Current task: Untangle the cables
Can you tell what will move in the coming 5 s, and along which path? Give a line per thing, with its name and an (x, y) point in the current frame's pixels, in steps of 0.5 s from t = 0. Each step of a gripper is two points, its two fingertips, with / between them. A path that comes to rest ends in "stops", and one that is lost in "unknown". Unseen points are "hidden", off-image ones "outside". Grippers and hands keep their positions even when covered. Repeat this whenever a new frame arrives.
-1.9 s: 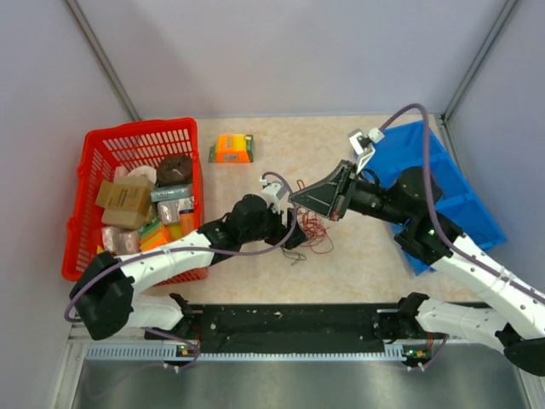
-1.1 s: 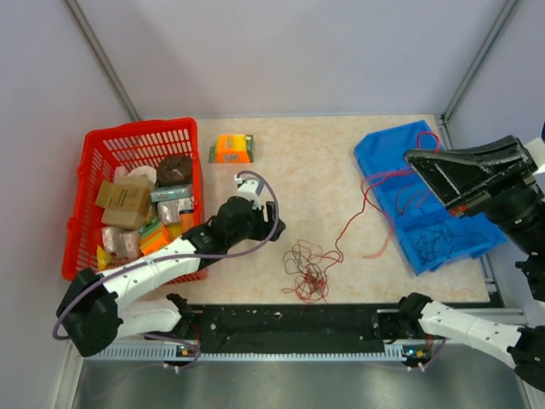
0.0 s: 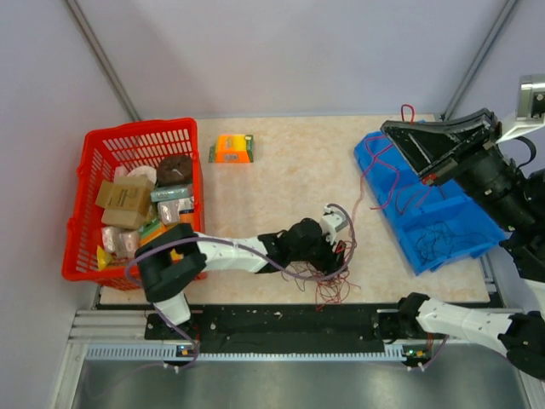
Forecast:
long red cable: (368, 194) (419, 171) (387, 166) (372, 156) (418, 143) (468, 143) hidden (379, 130) (419, 152) (439, 166) (441, 155)
red cable: (332, 288) (332, 280) (335, 280) (335, 279) (315, 261) (293, 236) stops
thin red cable: (324, 279) (319, 277) (322, 279) (322, 279) (305, 265) (281, 248) (275, 251) stops
short red cable: (323, 281) (309, 277) (313, 280) (314, 282) (300, 271) (278, 256) (272, 258) stops
black cable: (308, 271) (307, 277) (309, 277) (312, 277) (301, 265) (280, 250) (273, 253) stops
robot's left gripper: (335, 256)/(347, 268) (306, 242)/(316, 247) (302, 221)/(319, 238) (325, 251)/(340, 271) (315, 238)/(316, 239) (289, 217)/(290, 218) (273, 225)/(280, 227) (276, 197)/(292, 206) (272, 201)/(289, 213) stops
robot's right gripper: (382, 121)/(382, 121) (469, 99)/(469, 99) (366, 62)/(366, 61) (403, 53)/(403, 53) (482, 50)/(482, 50) outside outside (456, 66)/(456, 66) (462, 51)/(462, 51) (476, 79)/(477, 79) (517, 32)/(517, 32)

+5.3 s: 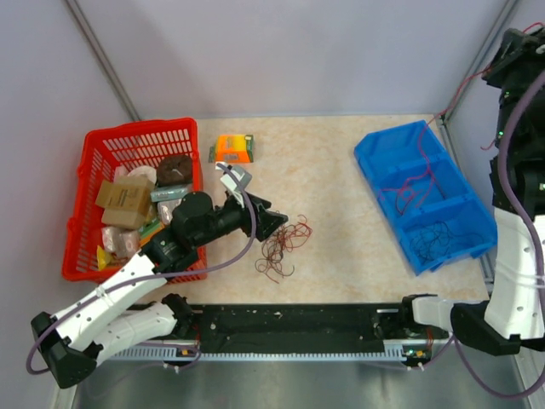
long red cable: (438, 136) (425, 168) (415, 182) (406, 192) stops
robot's left gripper: (271, 204)/(287, 217) (268, 204)/(284, 217) (269, 205)/(285, 217) (267, 208)/(282, 221) (267, 211)/(282, 223) (270, 213)/(285, 225) (270, 214)/(285, 225) (267, 214)/(282, 226) (263, 215)/(278, 227) (265, 216)/(281, 228) (272, 222)/(287, 232)
robot's right gripper: (510, 29)/(510, 29) (484, 73)/(484, 73) (478, 102)/(479, 102) (436, 169)/(436, 169) (428, 191)/(429, 192) (410, 181)/(431, 192) (376, 203)/(391, 207) (377, 194)/(391, 203) (388, 193)/(388, 194) (407, 189)/(409, 190) (379, 190)/(388, 192)

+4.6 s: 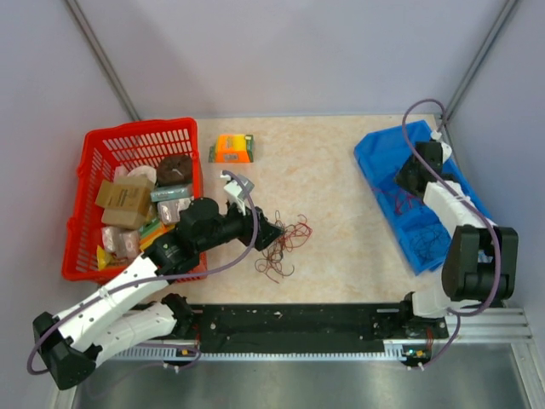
robot's left gripper: (268, 219)/(284, 230) (271, 224)/(286, 234) (271, 224)/(286, 234) (271, 224)/(286, 234) (271, 224)/(286, 234) (272, 225)/(286, 236) (271, 225)/(285, 236) (271, 225)/(285, 236) (271, 229)/(286, 238) (271, 240)/(291, 246) (280, 239)/(291, 242)
robot's right gripper: (398, 181)/(406, 186) (380, 199)/(389, 200) (377, 193)/(387, 192) (379, 185)/(379, 185) (384, 183)/(385, 183) (384, 189)/(390, 192) (389, 194)/(395, 200) (387, 191)/(394, 199) (391, 178)/(403, 187) (321, 230)/(331, 232) (304, 230)/(314, 232)

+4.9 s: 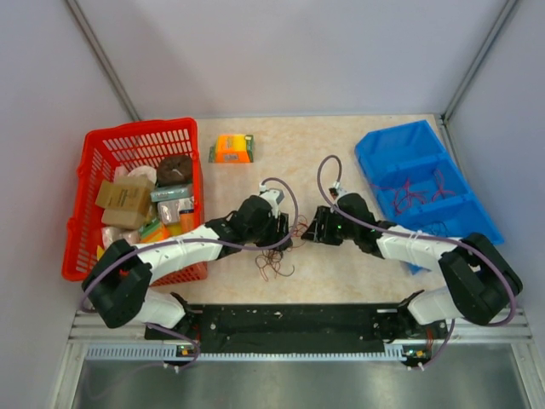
red cable: (292, 235) (294, 234) (301, 231) (341, 218) (315, 280) (313, 283) (314, 283) (335, 255) (404, 171) (412, 193) (415, 194)
black cable: (274, 253) (274, 253) (269, 252) (265, 252) (265, 251) stops
robot's left gripper: (277, 240)/(291, 243) (275, 239)/(294, 244) (278, 237)/(290, 240) (272, 240)/(277, 241) (268, 241)/(281, 245) (266, 231)/(283, 238) (262, 229)/(279, 237) (263, 229)/(279, 237) (264, 230)/(281, 238) (263, 230)/(279, 238) (257, 229)/(276, 235)
robot's right gripper: (302, 237)/(313, 238) (305, 228)/(309, 229) (312, 231)/(312, 231) (371, 143)/(371, 143) (391, 115)/(393, 115) (308, 259)/(332, 255) (306, 279)/(325, 279) (332, 237)/(333, 237) (421, 158)/(421, 158) (432, 187)/(432, 187) (421, 181)/(431, 189)

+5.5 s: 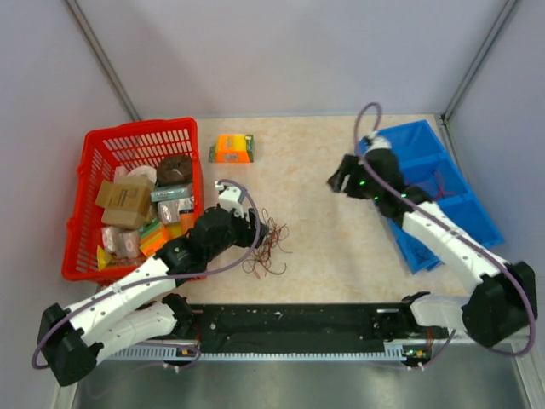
thin red cable: (270, 244) (270, 244) (271, 244) (271, 244) (271, 244) (282, 236) (312, 216) (384, 155) (436, 164) (434, 193) (432, 191)
short red cable: (263, 257) (263, 257) (263, 257) (263, 257) (265, 254) (279, 248) (307, 244) (304, 240) (315, 245) stops
black cable: (265, 247) (265, 247) (265, 247) (265, 248) (267, 249) (279, 246) (300, 239) (291, 231) (281, 242) (289, 246) (293, 247)
robot's left gripper: (249, 223)/(267, 227) (249, 226)/(265, 229) (251, 226)/(267, 229) (251, 225)/(266, 228) (261, 213)/(280, 213) (267, 218)/(285, 217) (274, 235)/(285, 235) (272, 235)/(272, 235) (262, 239)/(262, 239) (273, 234)/(273, 234) (280, 233)/(280, 233)
robot's right gripper: (330, 182)/(347, 185) (275, 228)/(281, 229) (275, 226)/(280, 229) (271, 225)/(273, 227) (280, 223)/(280, 223) (284, 223)/(284, 223) (322, 178)/(322, 178) (444, 98)/(444, 98) (480, 59)/(481, 59) (466, 113)/(466, 113) (459, 125)/(460, 125)

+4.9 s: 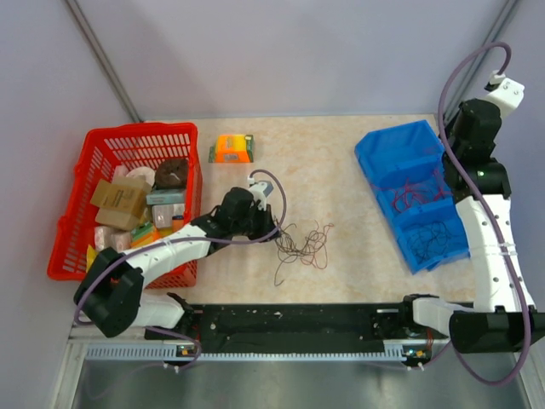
thin red cable: (433, 191) (423, 191) (420, 193) stops
short red cable: (317, 246) (317, 246) (317, 246) (316, 248) (319, 246) (354, 213) (402, 187) (410, 195) (407, 196) stops
black cable: (293, 247) (293, 246) (287, 244) (282, 247) (278, 251) (276, 253) stops
robot's right gripper: (461, 123)/(462, 123) (444, 169)/(444, 169) (404, 186)/(423, 197) (313, 241)/(334, 237) (320, 239)/(325, 238) (342, 207)/(342, 207) (409, 176)/(409, 176) (408, 179)/(421, 184) (417, 191)/(432, 199) (413, 192)/(422, 197) (393, 170)/(419, 178)

